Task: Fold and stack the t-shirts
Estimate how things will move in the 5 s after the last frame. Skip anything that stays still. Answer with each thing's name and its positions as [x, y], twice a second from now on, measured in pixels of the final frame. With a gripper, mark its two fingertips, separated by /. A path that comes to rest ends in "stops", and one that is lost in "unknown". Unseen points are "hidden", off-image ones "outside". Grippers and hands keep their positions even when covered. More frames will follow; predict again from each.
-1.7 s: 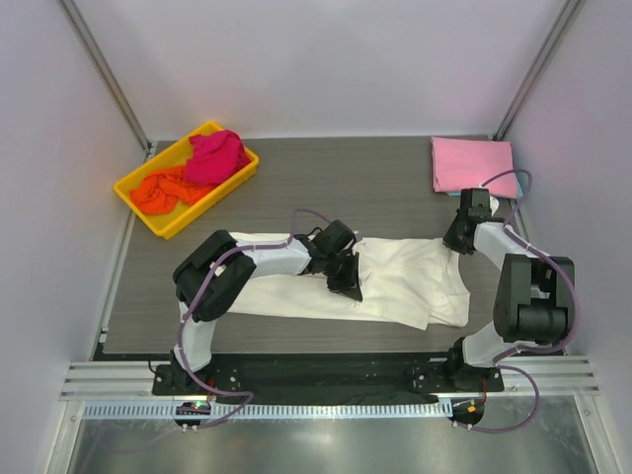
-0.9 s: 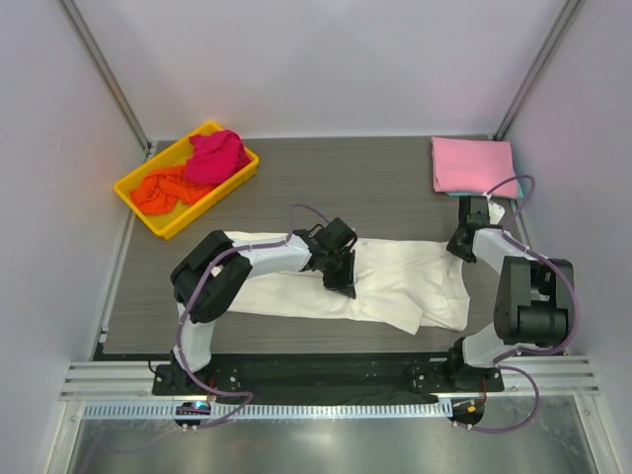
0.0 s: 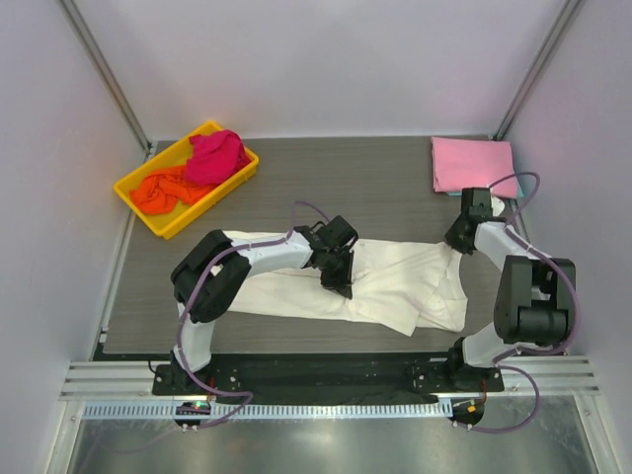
robot's left gripper: [350, 296]/[351, 296] [352, 286]/[354, 286] [348, 275]/[354, 275] [355, 274]/[362, 274] [357, 282]/[365, 282] [357, 283]/[365, 283] [356, 286]/[363, 287] stops
robot's right gripper: [451, 245]/[454, 247] [448, 232]/[452, 234] [436, 222]/[447, 229] [440, 239]/[453, 249] [415, 296]/[427, 307] [418, 304]/[427, 313] [421, 307]/[427, 314] [425, 302]/[425, 302] [428, 303]/[428, 303] [423, 306]/[423, 306] [425, 309]/[425, 309]

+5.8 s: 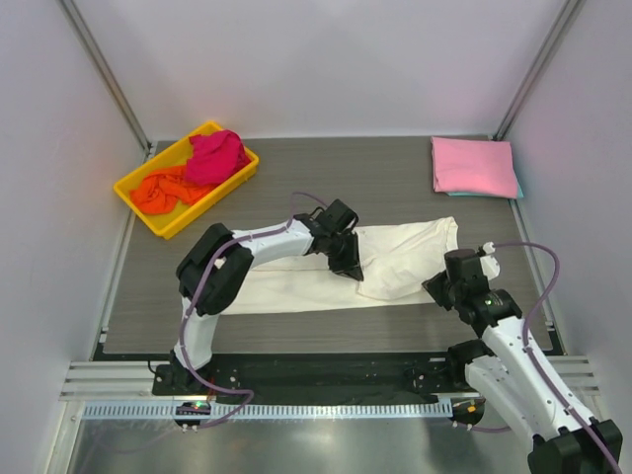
robot's left gripper: [361, 278]/[362, 278] [354, 273]/[361, 273] [353, 286]/[361, 286] [360, 291]/[368, 292] [367, 293]/[374, 294] [361, 280]/[371, 285] [372, 276]/[381, 283] [375, 281]/[379, 285] [384, 261]/[384, 261] [382, 254]/[382, 254] [385, 271]/[385, 271]
robot's right gripper: [425, 285]/[425, 285] [423, 270]/[423, 270] [425, 259]/[425, 259] [429, 256]/[429, 256] [426, 252]/[426, 252] [423, 247]/[423, 247] [421, 246]/[421, 246] [420, 246]/[420, 246] [428, 245]/[428, 245] [437, 243]/[437, 243] [435, 238]/[435, 238]

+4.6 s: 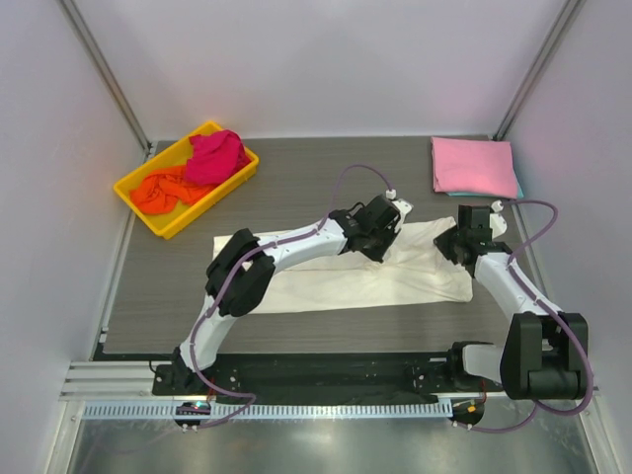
cream white t-shirt: [341, 268] [341, 268] [341, 268] [341, 268] [341, 268] [341, 268] [341, 267] [339, 265] [324, 258] [321, 247] [325, 248]
robot's left gripper: [383, 257]/[383, 257] [383, 274]/[383, 274] [377, 274]/[377, 274] [371, 267]/[376, 269] [378, 273]/[383, 274] [367, 268]/[374, 270] [326, 232]/[333, 231] [293, 244]/[299, 243] [239, 231]/[249, 229] [274, 270]/[282, 269] [285, 299]/[293, 298]
robot's right gripper: [438, 243]/[438, 243] [435, 239]/[435, 239] [428, 239]/[428, 239] [429, 227]/[433, 229] [424, 257]/[428, 259] [432, 245]/[439, 249] [438, 217]/[444, 220] [434, 216]/[440, 218] [394, 178]/[400, 180] [373, 157]/[380, 159] [377, 149]/[390, 155]

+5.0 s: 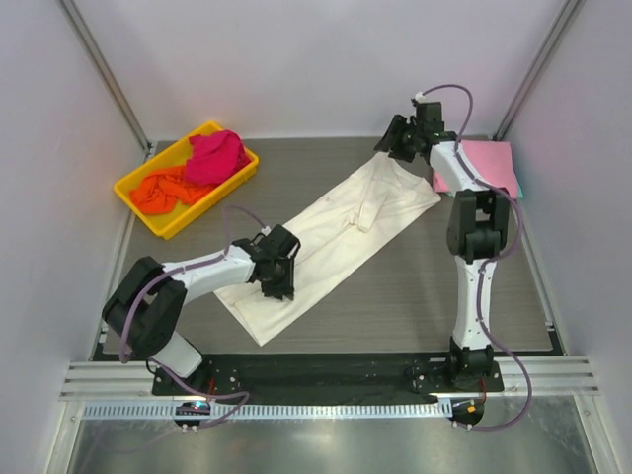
cream white t-shirt: [325, 248] [325, 256] [323, 262] [322, 258] [335, 245] [336, 245] [343, 247] [350, 250] [354, 249] [353, 243] [353, 243]
robot's left gripper: [284, 298]/[292, 298] [283, 326]/[291, 325] [282, 323]/[291, 322] [287, 296]/[298, 296] [306, 304]/[315, 306] [315, 319]/[324, 321] [355, 332]/[364, 335] [376, 291]/[386, 294] [293, 273]/[305, 273] [293, 286]/[303, 285] [313, 292]/[322, 292]
robot's right gripper: [376, 150]/[389, 155] [414, 194]/[424, 200] [423, 205]/[431, 210] [422, 192]/[422, 192] [407, 162]/[409, 163] [411, 170]/[421, 176] [417, 196]/[430, 203] [387, 202]/[396, 205] [362, 193]/[370, 195] [353, 184]/[361, 185] [361, 194]/[370, 195]

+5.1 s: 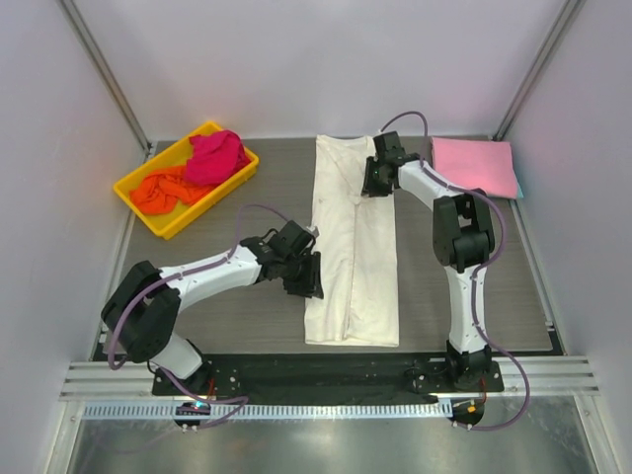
cream white t-shirt: [353, 243] [353, 243] [353, 243] [353, 243] [353, 243] [353, 243] [353, 243] [353, 243] [354, 239] [355, 226] [355, 213]
robot's left gripper: [314, 295]/[322, 295] [313, 315]/[322, 316] [309, 311]/[319, 312] [302, 326]/[313, 327] [301, 331]/[307, 332] [300, 330]/[308, 331] [302, 331]/[304, 331] [300, 335]/[309, 334] [312, 335]/[312, 335] [320, 291]/[320, 291] [325, 232]/[325, 232]
robot's right gripper: [363, 194]/[369, 195] [366, 201]/[371, 202] [370, 208]/[380, 210] [382, 296]/[392, 299] [387, 331]/[398, 334] [394, 338]/[396, 338] [397, 335]/[397, 335] [398, 333]/[398, 333] [401, 326]/[401, 326] [395, 291]/[395, 291] [391, 231]/[391, 231]

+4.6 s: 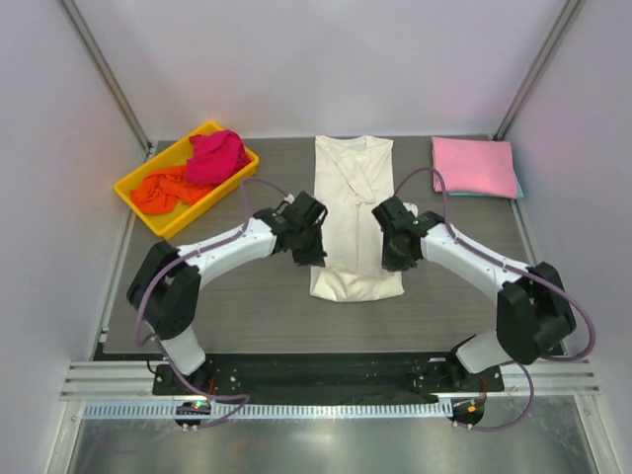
cream white t-shirt: [355, 219] [355, 210] [355, 202] [355, 198] [356, 194] [357, 193] [357, 193] [358, 201] [362, 221] [363, 230] [363, 230]
robot's left gripper: [323, 265]/[323, 265] [322, 219]/[322, 219] [319, 208]/[319, 208] [318, 196]/[318, 196] [321, 189]/[321, 189] [307, 189]/[315, 187] [317, 233]/[325, 231] [316, 245]/[323, 244] [315, 274]/[316, 274] [324, 249]/[332, 248] [334, 236]/[339, 235]
robot's right gripper: [392, 269]/[392, 269] [389, 222]/[389, 222] [384, 196]/[384, 196] [388, 192]/[388, 192] [389, 184]/[389, 184] [387, 177]/[401, 178] [390, 222]/[405, 225] [397, 249]/[404, 250] [406, 283]/[406, 283] [405, 264]/[412, 268] [396, 232]/[402, 235]

